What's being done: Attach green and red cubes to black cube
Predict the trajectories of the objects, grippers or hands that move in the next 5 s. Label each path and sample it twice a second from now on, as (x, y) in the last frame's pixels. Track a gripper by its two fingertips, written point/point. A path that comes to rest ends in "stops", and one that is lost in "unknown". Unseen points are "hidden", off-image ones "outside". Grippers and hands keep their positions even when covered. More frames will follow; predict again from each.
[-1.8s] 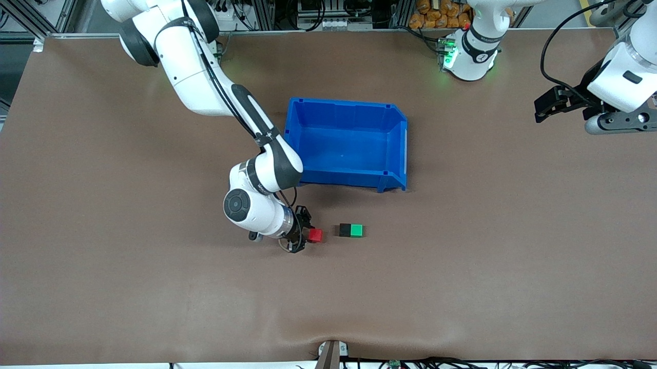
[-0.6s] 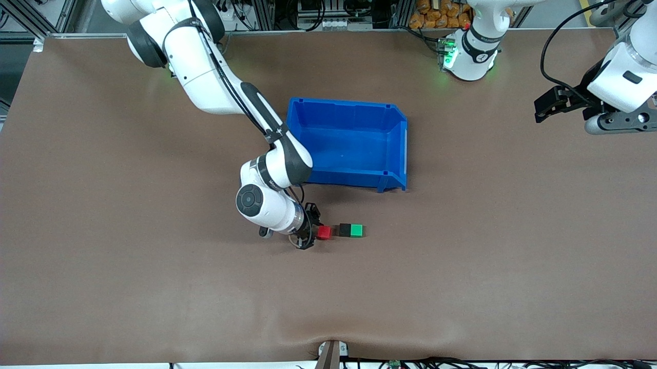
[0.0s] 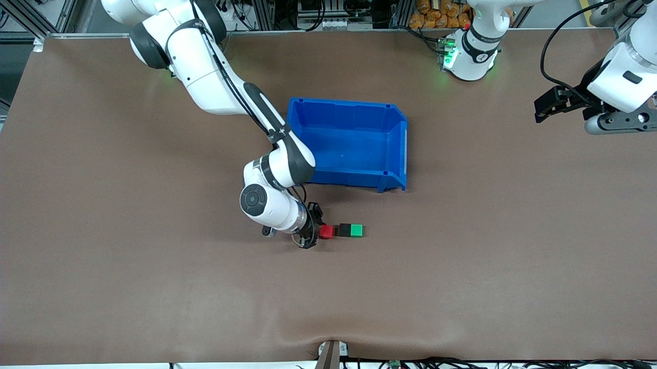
left gripper: (325, 223)/(322, 239) (328, 222)/(325, 238) (331, 222)/(327, 238) (331, 222)/(327, 237) (331, 222)/(328, 237) (331, 220)/(328, 238) (331, 216)/(326, 241) (330, 214)/(324, 243) (326, 214)/(321, 243) (320, 216)/(315, 246) (311, 221)/(305, 251)

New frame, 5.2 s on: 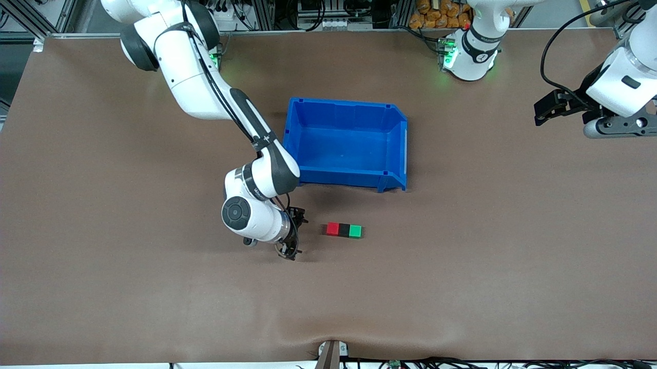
left gripper: (308, 222)/(302, 252) (306, 223)/(301, 254) (303, 225)/(299, 256) (298, 227)/(294, 259) (290, 225)/(289, 257) (278, 219)/(279, 250) (263, 213)/(270, 245) (254, 209)/(265, 240) (237, 206)/(250, 237) (214, 202)/(231, 232) (190, 198)/(210, 226)

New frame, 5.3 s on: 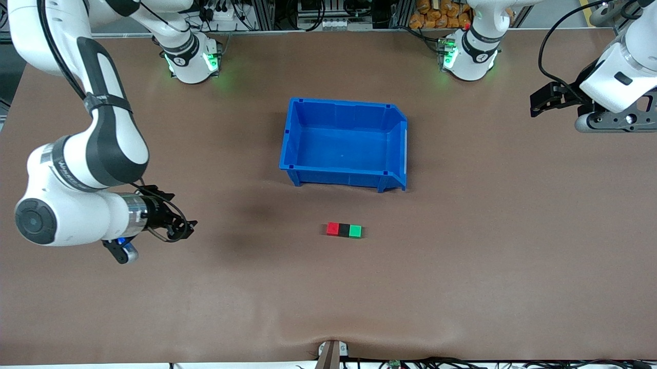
left gripper: (174, 195)/(197, 222) (164, 195)/(183, 213) (154, 196)/(169, 203) (143, 191)/(155, 191) (133, 192)/(142, 185) (117, 184)/(124, 176) (110, 172)/(115, 163) (103, 159)/(107, 151) (96, 150)/(99, 142) (88, 145)/(91, 137) (81, 140)/(84, 132)

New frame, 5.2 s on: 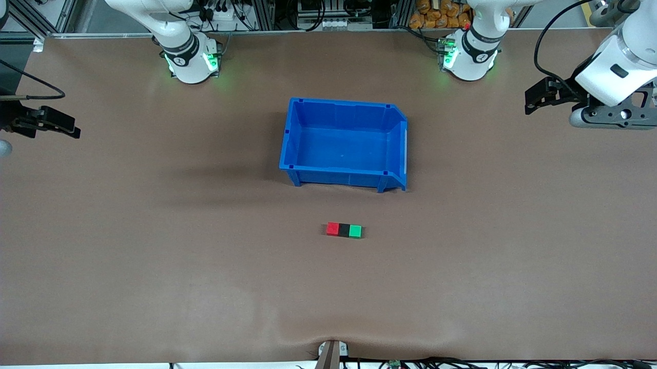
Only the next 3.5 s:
left gripper: (78, 138)/(81, 130) (76, 133)/(79, 125) (75, 135)/(79, 127) (62, 133)/(66, 125) (53, 130)/(57, 122) (53, 126)/(57, 117) (56, 126)/(60, 117) (59, 125)/(63, 116)
right gripper: (527, 114)/(525, 93) (527, 114)/(525, 93) (527, 114)/(525, 93) (527, 114)/(526, 93) (528, 114)/(527, 93) (532, 115)/(530, 94) (538, 116)/(537, 94) (547, 120)/(546, 97)

